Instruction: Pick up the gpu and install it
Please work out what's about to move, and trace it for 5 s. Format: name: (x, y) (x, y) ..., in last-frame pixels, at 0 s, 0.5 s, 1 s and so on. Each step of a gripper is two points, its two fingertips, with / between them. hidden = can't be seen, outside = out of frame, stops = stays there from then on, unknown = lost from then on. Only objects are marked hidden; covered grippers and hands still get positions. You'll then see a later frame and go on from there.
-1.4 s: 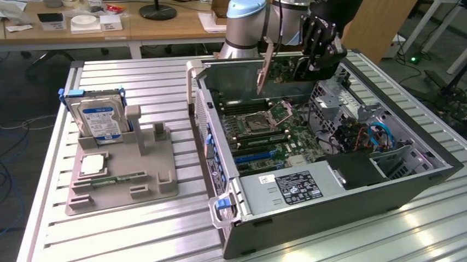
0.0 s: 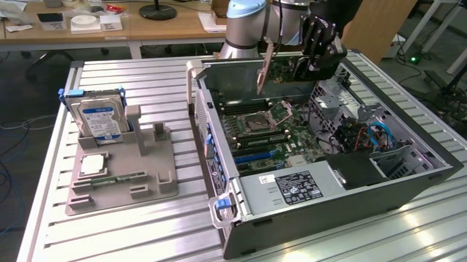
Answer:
graphics card: (300, 68) (300, 69) (299, 70) (299, 72) (299, 73) (298, 75) (298, 77) (298, 78) (297, 79) (296, 82) (293, 85)
gripper: (303, 71)/(307, 77) (301, 71)/(305, 77) (301, 72)/(305, 78) (303, 75)/(307, 81) (303, 76)/(306, 82) (302, 78)/(306, 84) (302, 79)/(306, 86) (301, 80)/(305, 86) (301, 81)/(305, 87) (300, 83)/(304, 89) (297, 86)/(301, 92)

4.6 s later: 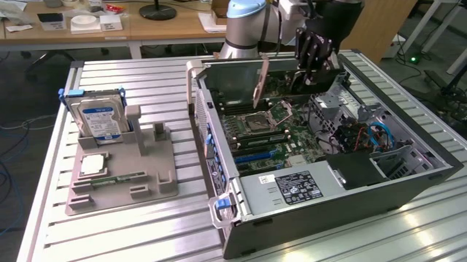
graphics card: (296, 82) (292, 85) (289, 88) (286, 92) (283, 96) (280, 100) (275, 105) (274, 108) (272, 112) (270, 115) (269, 117)
gripper: (300, 84)/(303, 90) (296, 86)/(300, 93) (293, 90)/(296, 96) (289, 93)/(292, 100) (287, 97)/(290, 104) (285, 101)/(289, 108) (280, 106)/(283, 112) (279, 110)/(282, 116) (278, 113)/(281, 120) (277, 115)/(280, 122) (274, 118)/(277, 125)

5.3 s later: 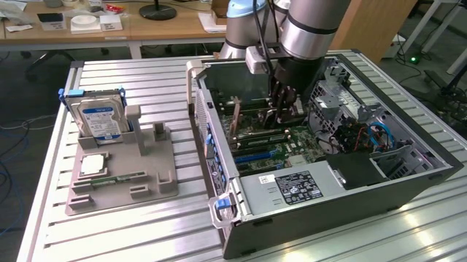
graphics card: (268, 119) (266, 120) (265, 123) (264, 125) (263, 127) (263, 128) stops
gripper: (274, 120)/(276, 126) (272, 122)/(274, 128) (271, 123)/(274, 130) (270, 127)/(273, 133) (268, 129)/(270, 136) (268, 132)/(271, 139) stops

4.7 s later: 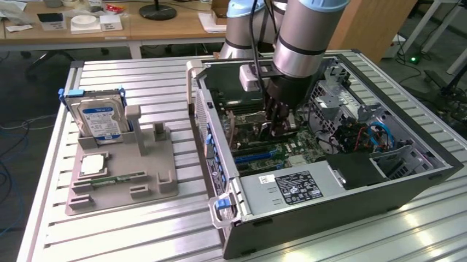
graphics card: (263, 130) (263, 132) (262, 134) (262, 135) (262, 135) (262, 135) (261, 137) (260, 138) stops
gripper: (269, 132)/(271, 139) (268, 134)/(271, 141) (267, 136)/(270, 142) (267, 136)/(269, 142) (267, 136)/(269, 142) (267, 136)/(270, 143) (267, 138)/(270, 144) (266, 140)/(268, 146) (264, 142)/(267, 148) stops

